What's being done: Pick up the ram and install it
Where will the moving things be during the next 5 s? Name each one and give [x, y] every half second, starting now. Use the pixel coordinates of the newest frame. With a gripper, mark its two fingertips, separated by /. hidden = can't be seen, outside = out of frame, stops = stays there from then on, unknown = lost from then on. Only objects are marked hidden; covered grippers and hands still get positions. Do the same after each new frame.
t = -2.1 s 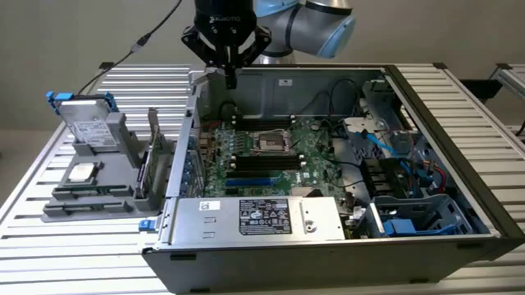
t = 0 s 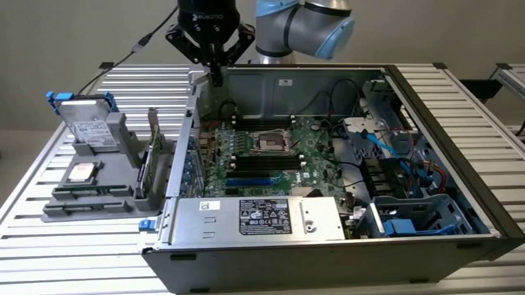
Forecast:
gripper: [218, 82]/[217, 82] [205, 80]/[205, 80] [192, 79]/[192, 79] [179, 79]/[179, 79] [165, 79]/[165, 79] [151, 79]/[151, 79] [138, 79]/[138, 79] [124, 79]/[124, 79] [110, 78]/[110, 78] [98, 77]/[98, 77] [90, 75]/[90, 75]

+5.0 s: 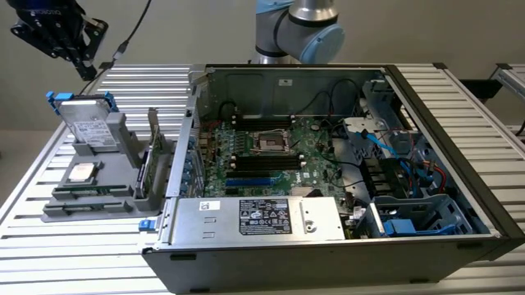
gripper: [90, 75]/[90, 75] [81, 75]/[81, 75] [76, 73]/[76, 73] [72, 73]/[72, 73] [64, 73]/[64, 73] [58, 73]/[58, 73] [54, 73]/[54, 73] [51, 75]/[51, 75] [51, 75]/[50, 75] [46, 80]/[46, 80] [42, 85]/[42, 85]

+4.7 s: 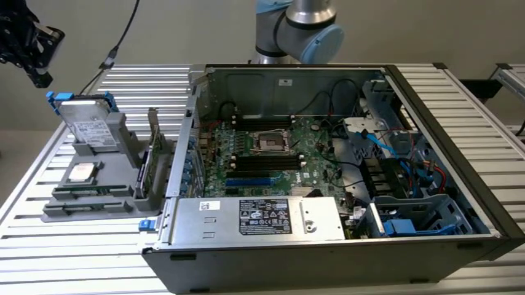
gripper: [44, 82]/[44, 82] [41, 86]/[41, 86] [38, 89]/[38, 89] [36, 93]/[36, 93] [37, 96]/[37, 96] stops

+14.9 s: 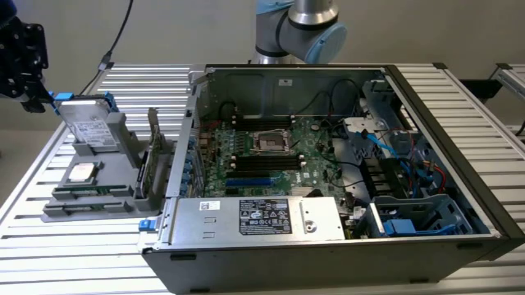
gripper: [43, 103]/[39, 107] [45, 100]/[36, 110] [45, 100]/[36, 110] [47, 100]/[35, 112] [50, 104]/[38, 117] [48, 109]/[36, 122] [46, 114]/[35, 127] [41, 119]/[29, 132] [39, 123]/[28, 136] [41, 127]/[30, 140] [42, 130]/[33, 143]

